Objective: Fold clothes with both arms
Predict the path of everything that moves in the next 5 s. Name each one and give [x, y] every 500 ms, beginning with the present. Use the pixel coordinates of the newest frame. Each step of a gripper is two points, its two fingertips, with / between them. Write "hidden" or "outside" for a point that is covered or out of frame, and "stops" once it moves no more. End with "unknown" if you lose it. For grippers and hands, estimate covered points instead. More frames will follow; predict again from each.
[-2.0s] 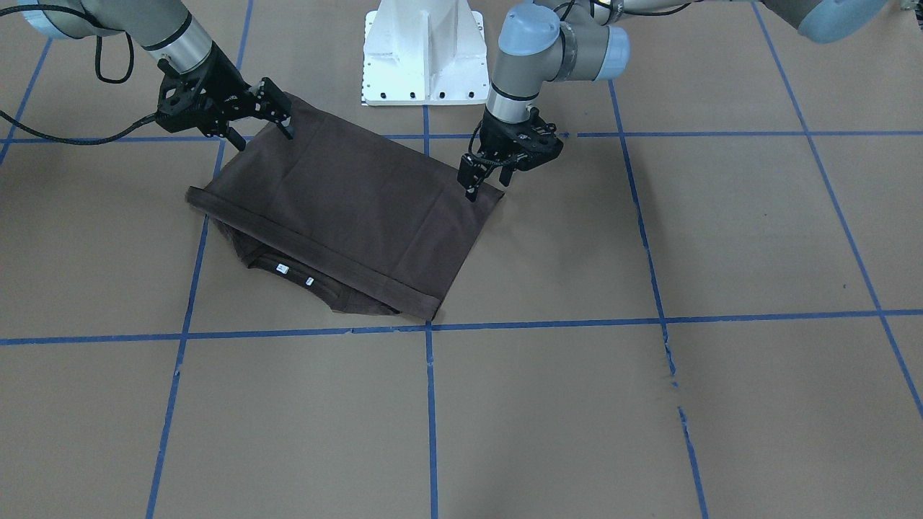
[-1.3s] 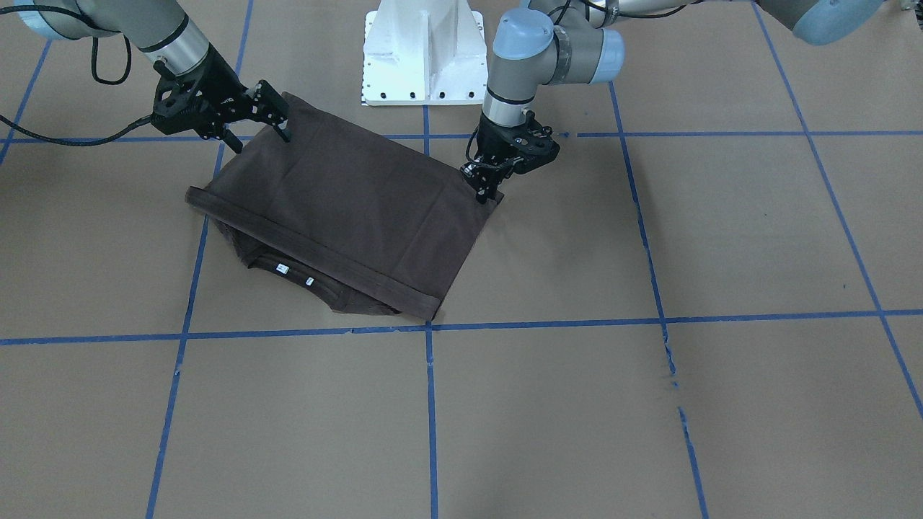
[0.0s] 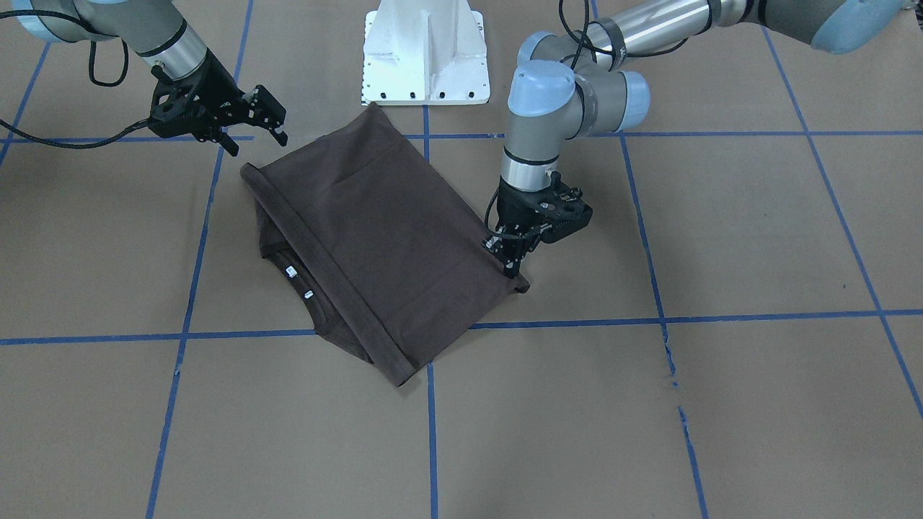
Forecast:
dark brown T-shirt: [378, 242] [396, 275] [405, 290] stops
robot's left gripper: [510, 275]/[509, 275] [518, 361]/[517, 362] [491, 393]/[490, 393] [502, 390]/[470, 397] [556, 316]/[502, 321] [572, 280]/[519, 281] [571, 277]/[518, 277] [569, 276]/[517, 276] [567, 275]/[515, 276] [565, 275]/[512, 275] [558, 272]/[507, 273]
robot's right gripper: [286, 145]/[241, 155] [286, 148]/[241, 157] [287, 149]/[242, 158] [286, 153]/[241, 161] [323, 177]/[275, 179] [358, 175]/[310, 174] [355, 176]/[307, 175] [343, 178]/[296, 176] [339, 178]/[292, 175] [333, 179]/[286, 175] [322, 185]/[274, 181]

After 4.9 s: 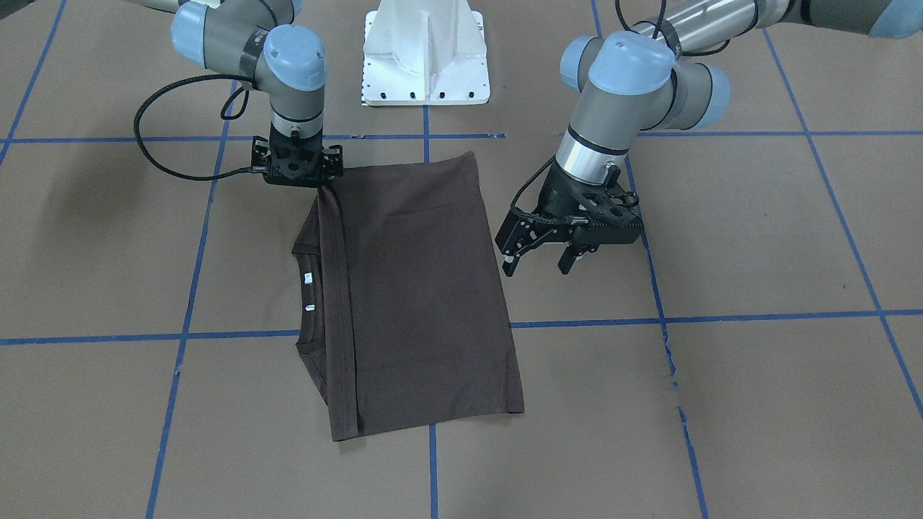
robot's left gripper: [559, 273]/[508, 274] [555, 271]/[504, 272] [554, 271]/[503, 271] [555, 271]/[504, 272] [557, 273]/[506, 273] [557, 273]/[506, 273] [555, 272]/[504, 272] [552, 269]/[501, 267] [544, 258]/[493, 255] [502, 222]/[456, 223] [474, 172]/[435, 183]
robot's right gripper: [325, 184]/[277, 180] [306, 189]/[257, 185] [293, 193]/[242, 189] [338, 208]/[287, 207] [348, 205]/[299, 205] [344, 204]/[295, 203] [325, 210]/[276, 207] [289, 206]/[239, 201] [304, 210]/[251, 207] [334, 203]/[281, 205] [337, 200]/[283, 203]

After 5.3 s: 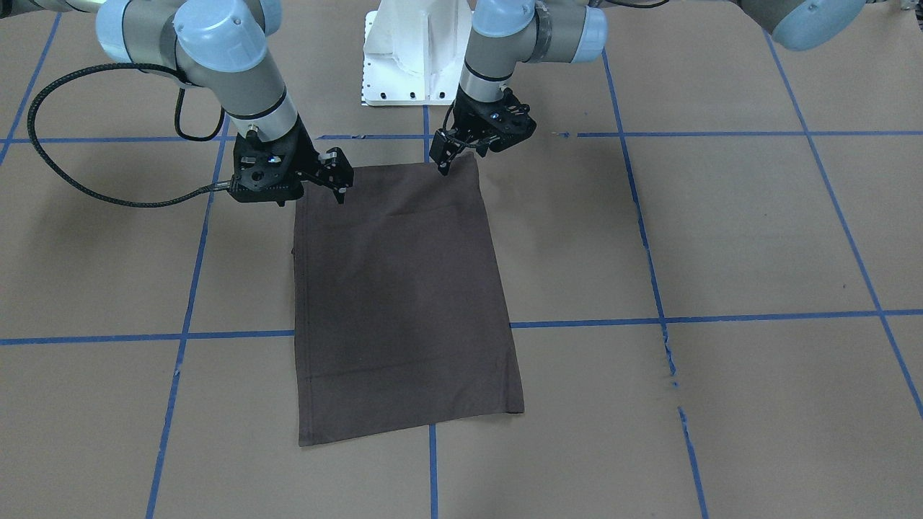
robot's left gripper: [479, 158]/[443, 174] [488, 155]/[454, 173] [486, 154]/[454, 171] [476, 158]/[458, 167] [464, 160]/[463, 161] stops
robot's right gripper: [341, 200]/[287, 203] [341, 201]/[288, 204] [341, 201]/[287, 204] [339, 199]/[285, 202] [336, 198]/[283, 201] [342, 196]/[290, 192] [362, 183]/[317, 172] [349, 188]/[309, 173] [335, 191]/[295, 175] stops

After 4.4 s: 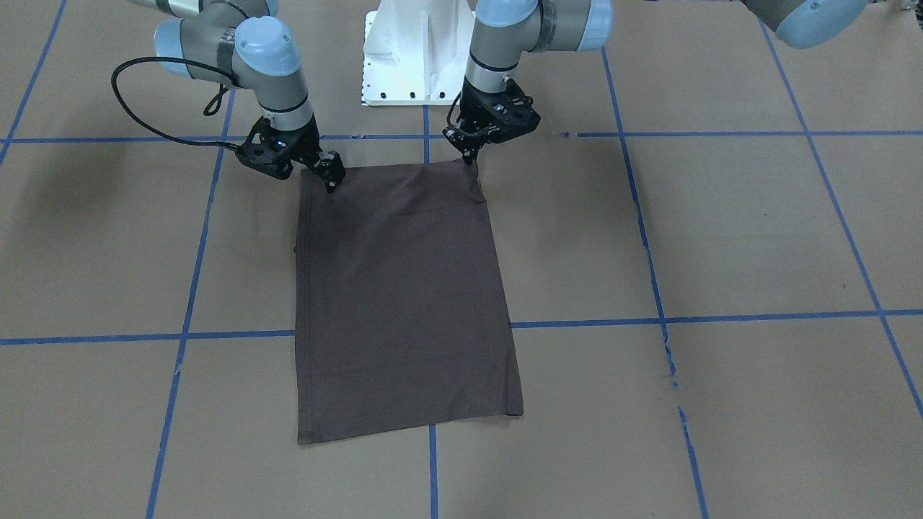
dark brown T-shirt: [402, 300] [402, 300] [402, 300] [402, 300] [402, 299] [403, 295] [404, 280] [406, 274] [409, 267] [410, 287] [407, 315]
robot's left gripper: [469, 163]/[467, 164] [469, 163]/[467, 163] [469, 162]/[467, 163] [469, 162]/[467, 163] [469, 162]/[467, 163] [468, 161]/[467, 162] [476, 138]/[475, 139] [490, 110]/[488, 110] [482, 134]/[481, 134] [496, 252]/[494, 252] [522, 333]/[514, 336]
robot's right gripper: [332, 191]/[292, 175] [335, 189]/[298, 175] [333, 188]/[305, 177] [330, 187]/[310, 179] [333, 184]/[330, 183] [339, 183]/[337, 183] [345, 158]/[343, 158] [351, 133]/[349, 132] [343, 169]/[341, 169] [334, 266]/[332, 265] [323, 341]/[317, 337]

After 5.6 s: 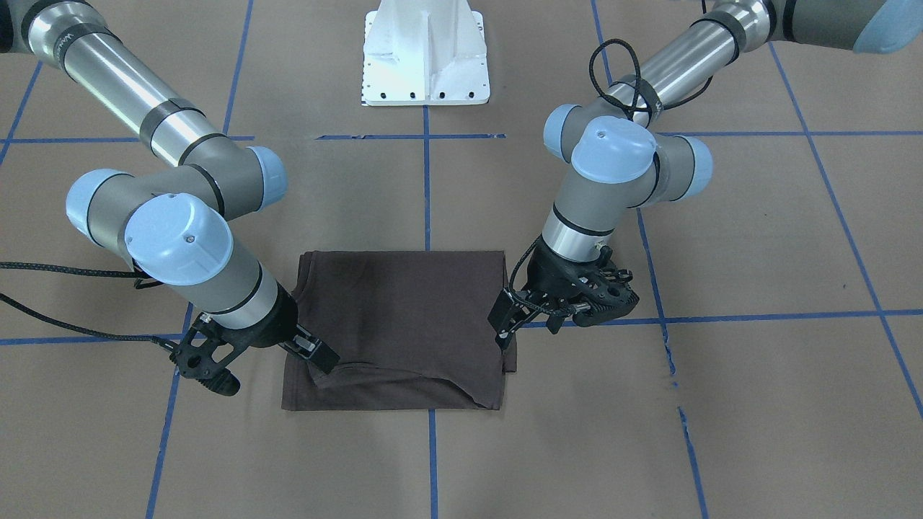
robot's left gripper: [549, 332]/[502, 345] [622, 335]/[572, 343] [856, 322]/[791, 313] outside outside outside outside stops
robot's right gripper: [330, 366]/[287, 338] [297, 378]/[250, 353] [89, 392]/[31, 379] outside outside outside outside outside outside stops

